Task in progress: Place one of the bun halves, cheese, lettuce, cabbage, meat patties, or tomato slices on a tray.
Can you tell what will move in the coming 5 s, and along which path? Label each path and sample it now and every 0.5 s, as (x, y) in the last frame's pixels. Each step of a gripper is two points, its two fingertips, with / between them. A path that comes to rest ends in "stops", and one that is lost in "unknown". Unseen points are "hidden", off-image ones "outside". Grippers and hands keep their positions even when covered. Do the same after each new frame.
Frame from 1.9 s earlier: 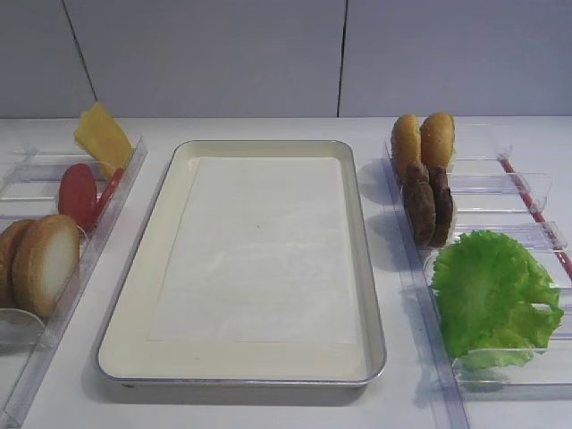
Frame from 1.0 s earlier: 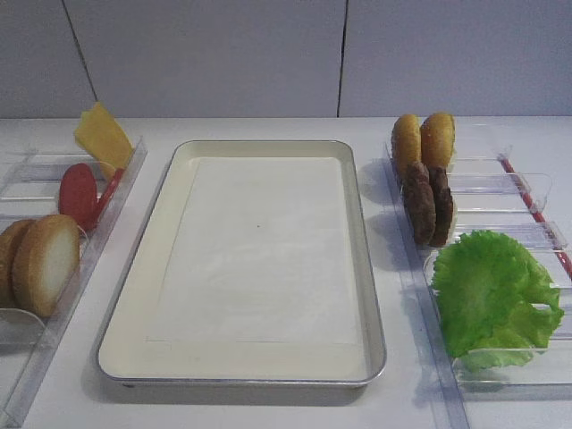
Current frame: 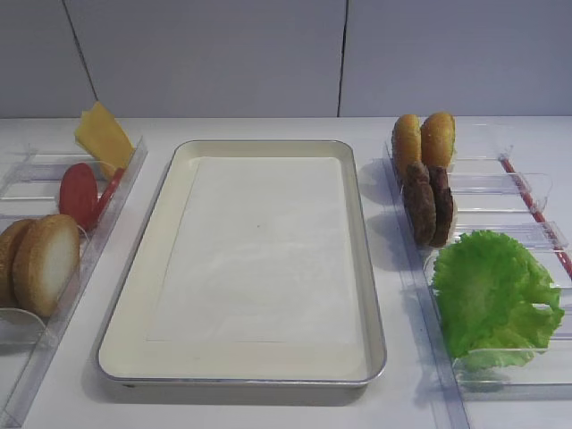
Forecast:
bun half with pale cut face: (47, 265) (47, 265) (47, 265) (47, 265) (47, 265) (47, 265) (47, 265) (47, 266) (46, 261) (44, 229) (139, 177)
robot's left gripper: outside outside/(31, 170) outside/(48, 197) (5, 202)/(56, 208) (45, 239)/(93, 245) (33, 239)/(82, 246) (37, 247)/(85, 254) (40, 255)/(84, 262) (46, 257)/(60, 260) (33, 218)/(49, 219) (114, 160)/(128, 156)

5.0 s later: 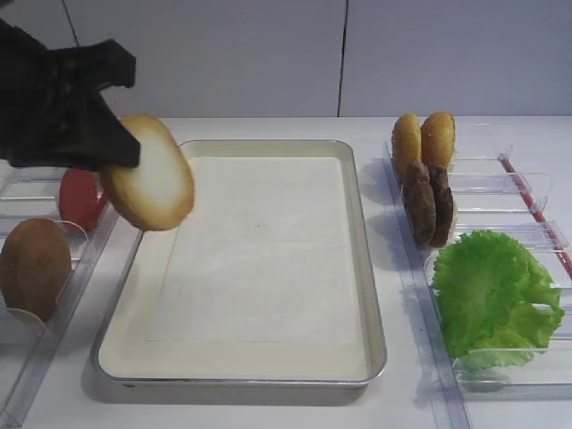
bun half with pale cut face: (147, 173) (255, 223) (273, 250) (277, 244) (264, 262) (258, 269) (247, 284) (242, 289) stops
robot's left gripper: (127, 164)/(141, 160) (252, 206)/(262, 199) (256, 234)/(265, 228) (259, 229)/(267, 222) (246, 253)/(255, 248) (239, 261)/(249, 256) (223, 276)/(268, 254) (206, 278)/(255, 265) (178, 241)/(231, 238) (62, 129)/(126, 141) outside

